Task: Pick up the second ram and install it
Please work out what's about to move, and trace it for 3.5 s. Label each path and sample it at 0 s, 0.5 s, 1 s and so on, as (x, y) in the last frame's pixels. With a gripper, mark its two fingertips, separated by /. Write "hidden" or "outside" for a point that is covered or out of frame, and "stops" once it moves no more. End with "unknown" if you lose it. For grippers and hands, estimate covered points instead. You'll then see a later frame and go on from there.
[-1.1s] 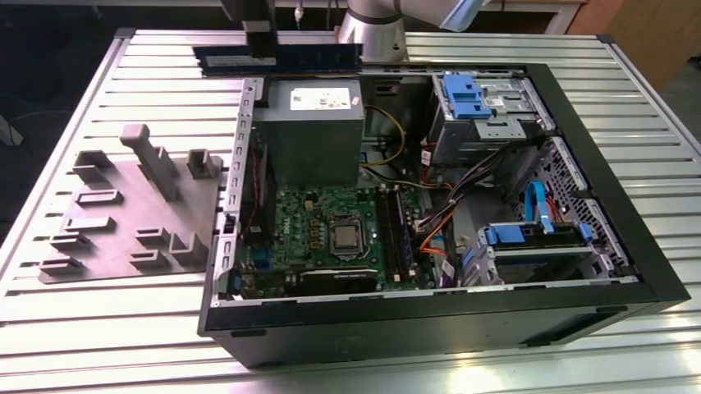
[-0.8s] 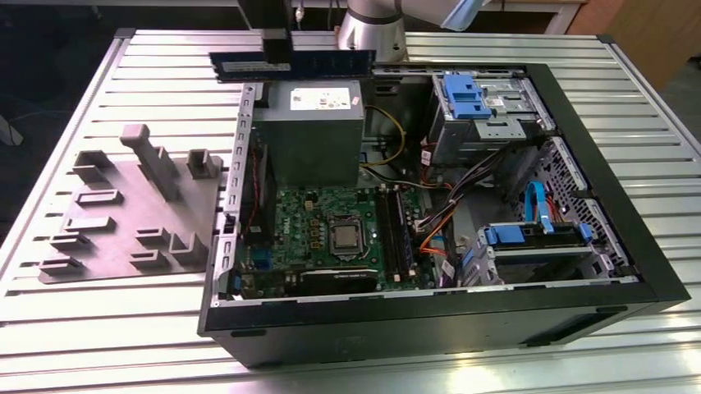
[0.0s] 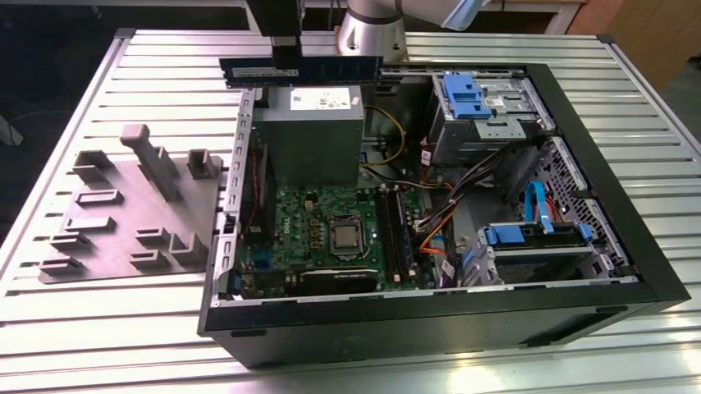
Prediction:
blue RAM stick: (301, 72) (310, 79) (318, 86) (326, 93) (332, 103) (337, 111) (342, 117) (346, 123)
gripper: (303, 91)/(302, 92) (306, 95)/(306, 97) (320, 104)/(320, 105) (329, 112)/(329, 113) (336, 124)/(336, 125) (340, 131)/(340, 133) (344, 137)/(344, 139) (348, 142)/(348, 144)

